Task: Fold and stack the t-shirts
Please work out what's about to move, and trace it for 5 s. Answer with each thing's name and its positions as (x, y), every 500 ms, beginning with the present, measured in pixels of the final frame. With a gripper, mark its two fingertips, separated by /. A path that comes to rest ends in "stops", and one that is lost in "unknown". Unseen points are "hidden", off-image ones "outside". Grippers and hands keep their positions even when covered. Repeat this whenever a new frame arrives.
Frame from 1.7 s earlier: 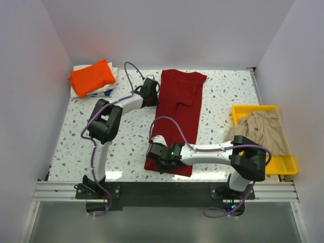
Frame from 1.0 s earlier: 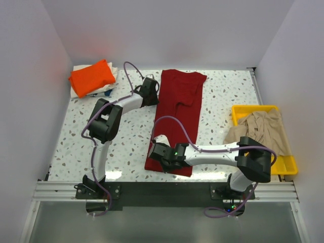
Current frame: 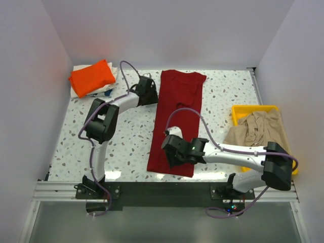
robot's left gripper: (150, 102)/(157, 101) (143, 118)/(147, 117) (145, 143)/(149, 143) (147, 149)/(151, 150) (156, 158)/(156, 158) (155, 162)/(155, 162) stops
robot's right gripper: (170, 162)/(178, 159) (190, 138)/(198, 139) (192, 161)/(200, 162) (188, 167)/(194, 166) (185, 169)/(191, 168) (184, 172)/(189, 171) (188, 172)/(189, 172) (192, 172)/(193, 172) (196, 172)/(197, 172) (188, 171)/(193, 170) (188, 171)/(189, 171)

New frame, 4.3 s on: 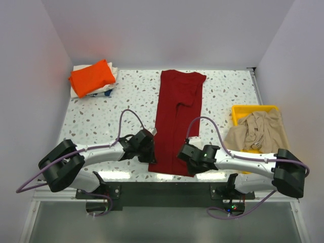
dark red t-shirt: (177, 123) (177, 123) (177, 123) (178, 124) (178, 124) (178, 125) (178, 125) (178, 125) (178, 128) (179, 116) (179, 109)
robot's left gripper: (155, 162)/(155, 162) (155, 162)/(155, 162) (155, 162)/(155, 162) (155, 162)/(155, 162) (152, 163)/(152, 163) (148, 155)/(156, 155) (143, 165)/(151, 165) (148, 166)/(152, 166) (152, 174)/(152, 174) (161, 140)/(161, 140) (161, 115)/(161, 115)
robot's right gripper: (190, 171)/(195, 170) (186, 170)/(189, 170) (192, 170)/(192, 170) (196, 172)/(196, 172) (191, 173)/(201, 171) (196, 161)/(204, 163) (190, 171)/(196, 174) (191, 173)/(194, 175) (197, 178)/(197, 178) (194, 149)/(194, 149) (192, 119)/(192, 119)

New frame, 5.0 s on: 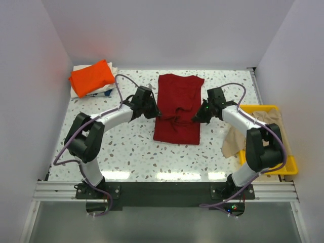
robot's left gripper: (161, 115)/(161, 115) (160, 105)/(160, 105) (158, 102)/(163, 100) (163, 99)/(163, 99) (167, 104)/(167, 104) (165, 102)/(165, 102) (164, 98)/(164, 98) (160, 122)/(160, 122) (157, 126)/(157, 126) (155, 126)/(156, 126) (151, 135)/(154, 134)
robot's right gripper: (192, 119)/(192, 119) (195, 111)/(195, 111) (195, 106)/(198, 109) (187, 101)/(190, 102) (190, 105)/(191, 106) (194, 103)/(195, 104) (197, 93)/(199, 94) (194, 105)/(196, 106) (199, 106)/(201, 107) (193, 126)/(195, 127) (197, 137)/(202, 139)

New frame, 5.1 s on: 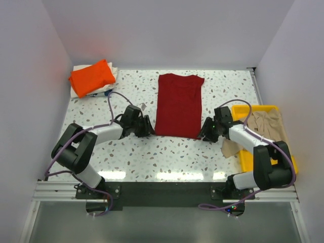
dark red t-shirt: (179, 106) (179, 106) (177, 111) (175, 117) (175, 122) (175, 120) (176, 115) (174, 105) (175, 102) (174, 110) (174, 137)
robot's left gripper: (151, 135)/(155, 134) (154, 133)/(159, 132) (158, 136)/(158, 136) (152, 152)/(152, 152) (150, 154)/(150, 154) (155, 125)/(155, 125) (159, 106)/(159, 106) (159, 92)/(159, 92) (160, 91)/(160, 91) (158, 110)/(158, 110) (154, 141)/(154, 141)
robot's right gripper: (197, 136)/(203, 139) (197, 136)/(202, 139) (199, 139)/(199, 139) (202, 148)/(202, 148) (203, 156)/(203, 156) (199, 128)/(199, 128) (199, 108)/(199, 108) (195, 95)/(195, 95) (192, 91)/(192, 91) (192, 111)/(192, 111) (199, 137)/(199, 137)

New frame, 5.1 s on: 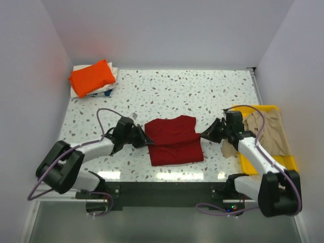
dark red t-shirt: (174, 141) (174, 140) (175, 137) (175, 135) (175, 132) (172, 129) (167, 126) (163, 125) (163, 125) (160, 125) (159, 130)
robot's left gripper: (153, 142)/(153, 142) (150, 138)/(150, 138) (151, 135)/(151, 135) (150, 132)/(150, 132) (146, 128)/(146, 128) (146, 122)/(146, 122) (142, 119)/(142, 119) (128, 116)/(134, 111) (142, 117)/(142, 117) (138, 116)/(138, 116) (140, 108)/(141, 108)
robot's right gripper: (201, 135)/(201, 135) (205, 130)/(205, 130) (205, 122)/(205, 122) (203, 115)/(203, 115) (196, 107)/(196, 107) (190, 102)/(190, 102) (184, 99)/(184, 99) (181, 91)/(188, 95) (168, 107)/(172, 108) (172, 117)/(176, 119) (172, 130)/(177, 131)

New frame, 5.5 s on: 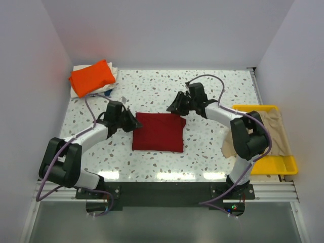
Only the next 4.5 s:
dark red t-shirt: (158, 132) (159, 132) (159, 132) (159, 132) (160, 131) (156, 121) (139, 97) (122, 81) (115, 70) (111, 63)
robot's left gripper: (142, 125)/(142, 125) (139, 141)/(139, 141) (124, 121)/(134, 117) (128, 129)/(139, 125) (136, 129)/(142, 128) (141, 117)/(141, 117) (127, 85)/(127, 85) (114, 67)/(114, 67) (108, 53)/(108, 53) (106, 49)/(106, 49)
robot's right gripper: (168, 110)/(171, 112) (173, 114)/(176, 117) (175, 102)/(181, 105) (181, 112)/(187, 115) (181, 113)/(187, 115) (179, 116)/(185, 119) (181, 120)/(187, 122) (177, 127)/(183, 129) (174, 124)/(180, 125) (172, 123)/(178, 124)

